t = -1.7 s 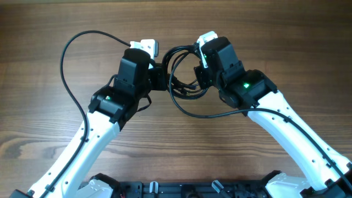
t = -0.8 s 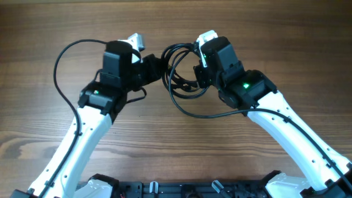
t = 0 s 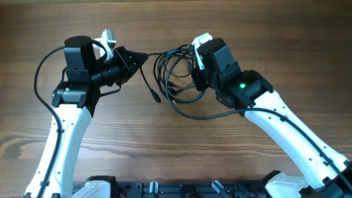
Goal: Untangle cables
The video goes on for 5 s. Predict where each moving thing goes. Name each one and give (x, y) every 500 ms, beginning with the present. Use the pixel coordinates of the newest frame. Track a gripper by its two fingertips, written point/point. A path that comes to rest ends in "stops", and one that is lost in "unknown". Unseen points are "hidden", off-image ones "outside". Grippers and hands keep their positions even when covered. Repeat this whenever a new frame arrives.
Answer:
tangled black cables: (177, 76) (182, 73) (183, 72) (182, 73) (179, 74) (178, 74) (178, 73) (176, 73) (173, 77) (174, 79) (177, 76)
robot's left gripper: (145, 56)/(146, 56) (138, 64)/(145, 54) (145, 70)/(157, 63) (154, 72)/(163, 69) (156, 71)/(159, 70) (157, 71)/(157, 71) (160, 66)/(161, 66) (152, 62)/(152, 62) (139, 63)/(139, 63) (125, 74)/(135, 68) (134, 76)/(146, 70)
robot's right gripper: (199, 64)/(201, 64) (203, 63)/(205, 63) (202, 62)/(204, 61) (199, 62)/(201, 62) (194, 65)/(196, 64) (194, 65)/(196, 64) (195, 64)/(197, 63) (194, 65)/(195, 64) stops

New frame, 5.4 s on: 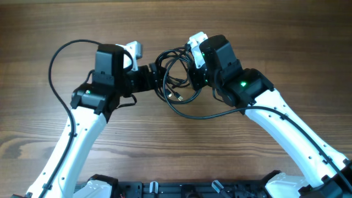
tangled black cables: (176, 76) (174, 78) (172, 78) (169, 77) (166, 76) (164, 74) (163, 72) (162, 70) (160, 68) (154, 69) (143, 69)
robot's left gripper: (149, 75)/(168, 72) (158, 75)/(164, 74) (157, 75)/(165, 74) (159, 73)/(160, 73) (157, 70)/(157, 70) (157, 69)/(157, 69) (154, 63)/(154, 63) (154, 61)/(154, 61) (157, 60)/(157, 60) (138, 56)/(138, 56) (116, 54)/(116, 54)
robot's right gripper: (189, 65)/(191, 64) (185, 67)/(187, 66) (182, 67)/(183, 65) (181, 66)/(182, 65) (170, 73)/(194, 59) (174, 74)/(199, 59) (172, 76)/(197, 63) (164, 75)/(187, 61) (159, 73)/(182, 62) (159, 72)/(182, 62) (163, 74)/(186, 65)

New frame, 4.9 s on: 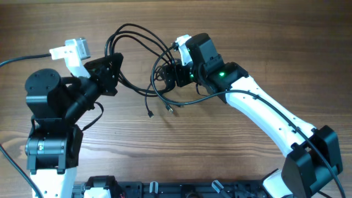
tangled black cables: (145, 68) (136, 70) (111, 80) (111, 80) (111, 80) (111, 84) (120, 89) (132, 93) (137, 93) stops
robot's left gripper: (119, 55)/(119, 55) (101, 52)/(101, 52) (85, 56)/(85, 56) (84, 56)/(85, 56) (85, 58)/(85, 58) (85, 59)/(85, 59) (94, 68)/(95, 68) (99, 87)/(112, 71) (98, 88)/(113, 70) (96, 98)/(113, 80) (92, 102)/(110, 83)
robot's right gripper: (161, 73)/(185, 64) (167, 80)/(190, 71) (169, 81)/(192, 71) (169, 73)/(194, 66) (174, 64)/(200, 66) (177, 61)/(203, 66) (179, 60)/(205, 65) (179, 60)/(205, 65) (179, 60)/(205, 65) (170, 62)/(195, 64) (153, 71)/(176, 71)

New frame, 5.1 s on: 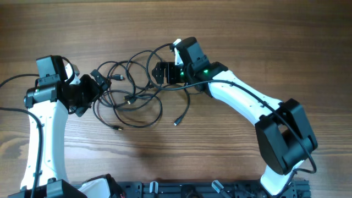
tangled black cables: (137, 92) (137, 92) (137, 92) (137, 92) (137, 92) (138, 92) (138, 91) (142, 80) (147, 74) stops
robot's left gripper: (92, 101)/(110, 82) (92, 101)/(110, 82) (92, 101)/(110, 82) (92, 101)/(110, 82) (92, 101)/(110, 83) (92, 102)/(111, 84) (92, 102)/(111, 84) (92, 102)/(110, 83) (92, 102)/(110, 83) (92, 102)/(111, 83) (106, 96)/(127, 83)
robot's right gripper: (153, 73)/(175, 72) (152, 76)/(168, 74) (152, 79)/(166, 77) (149, 83)/(162, 81) (149, 82)/(161, 80) (153, 82)/(158, 83) (154, 77)/(154, 77) (152, 51)/(153, 51) (153, 32)/(154, 32) (151, 29)/(152, 29) (152, 28)/(152, 28)

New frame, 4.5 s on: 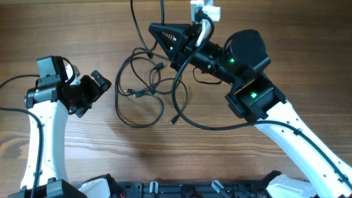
tangled black cables: (149, 74) (149, 74) (149, 74) (149, 74) (150, 74) (152, 75) (155, 78) (156, 81) (157, 85) (156, 88) (154, 89)
robot's left gripper: (92, 102)/(111, 83) (106, 96)/(127, 83) (125, 78)/(149, 78) (131, 82)/(149, 83) (139, 77)/(144, 77) (141, 79)/(141, 79) (128, 57)/(128, 57) (122, 57)/(123, 57) (172, 80)/(172, 80) (162, 83)/(163, 83) (149, 83)/(149, 83)
robot's right gripper: (151, 29)/(152, 29) (152, 28)/(152, 28) (152, 27)/(152, 27) (152, 24)/(152, 24) (152, 25)/(152, 25) (158, 25)/(158, 25) (178, 33)/(178, 33) (202, 49)/(203, 49) (233, 68)/(234, 68) (221, 74)/(224, 74) (196, 76)/(224, 77)

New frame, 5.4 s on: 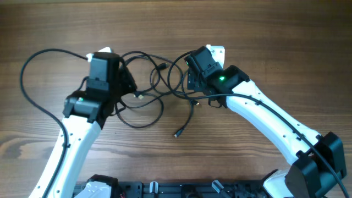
tangled black cables: (152, 88) (149, 89) (147, 89) (146, 90) stops
robot's left gripper: (126, 77)/(126, 77) (103, 80)/(104, 80) (94, 83)/(94, 83) (86, 86)/(86, 86) (79, 93)/(79, 93) (78, 94)/(79, 94) (77, 94)/(77, 94) (74, 95)/(75, 95) (77, 96)/(77, 96) (66, 99)/(66, 99) (66, 99)/(66, 99)
robot's right gripper: (196, 76)/(224, 77) (185, 75)/(213, 74) (180, 85)/(205, 81) (169, 78)/(194, 74) (173, 61)/(198, 64) (193, 71)/(218, 75) (192, 80)/(217, 81) (189, 83)/(214, 81) (179, 93)/(202, 88) (179, 99)/(194, 95) (180, 101)/(192, 98)

